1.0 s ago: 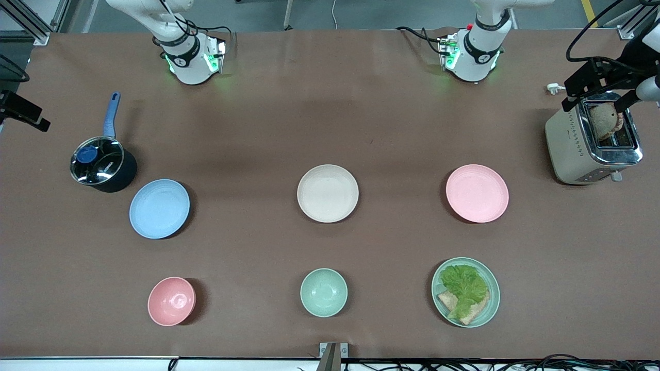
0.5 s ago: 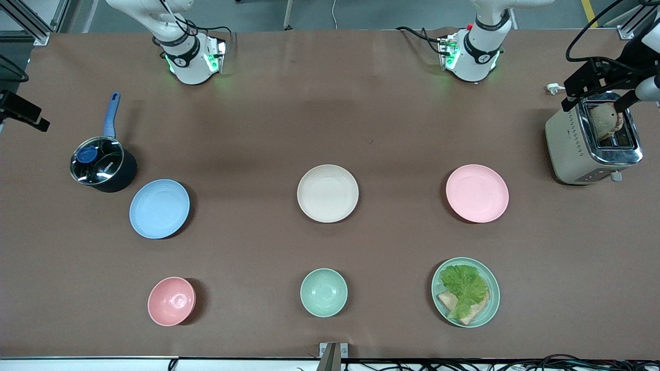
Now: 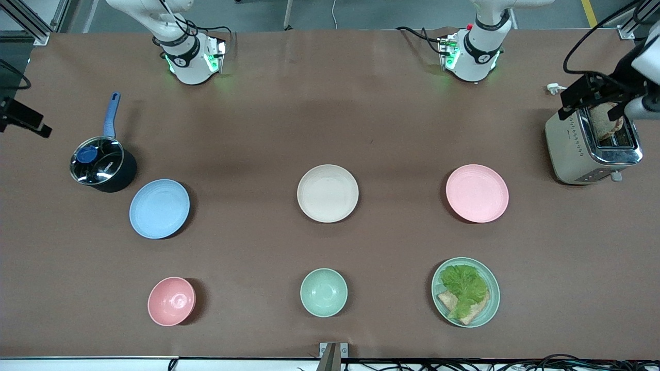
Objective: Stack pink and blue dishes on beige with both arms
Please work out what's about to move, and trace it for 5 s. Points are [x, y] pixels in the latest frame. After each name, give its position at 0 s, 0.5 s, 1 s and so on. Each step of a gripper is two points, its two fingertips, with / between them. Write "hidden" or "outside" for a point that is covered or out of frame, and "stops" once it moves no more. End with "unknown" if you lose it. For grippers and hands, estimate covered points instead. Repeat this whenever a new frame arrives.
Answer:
pink plate: [477, 193] [477, 193] [477, 193] [477, 193] [468, 196] [435, 191] [368, 187] [332, 188] [329, 191] stops
blue plate: [160, 208] [160, 208] [160, 208] [160, 208] [160, 208] [163, 208] [171, 208] [209, 203] [271, 188] [307, 183] [323, 185]
robot's left gripper: [561, 116]/[606, 117] [532, 175]/[569, 177] [506, 201]/[535, 206] [494, 199]/[511, 202] [501, 203]/[502, 203] [464, 194]/[465, 195] [381, 182]/[382, 182] [360, 183]/[361, 183] [350, 188]/[359, 187] [379, 200]/[408, 200] [472, 187]/[510, 189]
robot's right gripper: [7, 128]/[48, 133] [65, 179]/[95, 184] [100, 204]/[124, 204] [120, 206]/[140, 204] [134, 204]/[144, 203] [133, 206]/[134, 206] [121, 203]/[123, 203] [182, 196]/[184, 196] [240, 183]/[242, 184] [281, 176]/[282, 176] [299, 178]/[300, 178]

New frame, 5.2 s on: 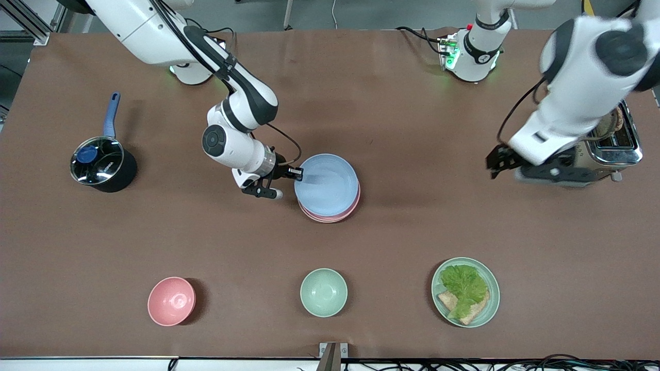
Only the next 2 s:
robot's left gripper: [494, 176]/[533, 179] [570, 125]/[617, 130] [568, 130]/[615, 134] [589, 126]/[637, 127] [586, 124]/[635, 125]
robot's right gripper: [299, 178]/[301, 178] [296, 180]/[302, 181] [241, 164]/[267, 168] [105, 149]/[139, 160] outside/[42, 120]

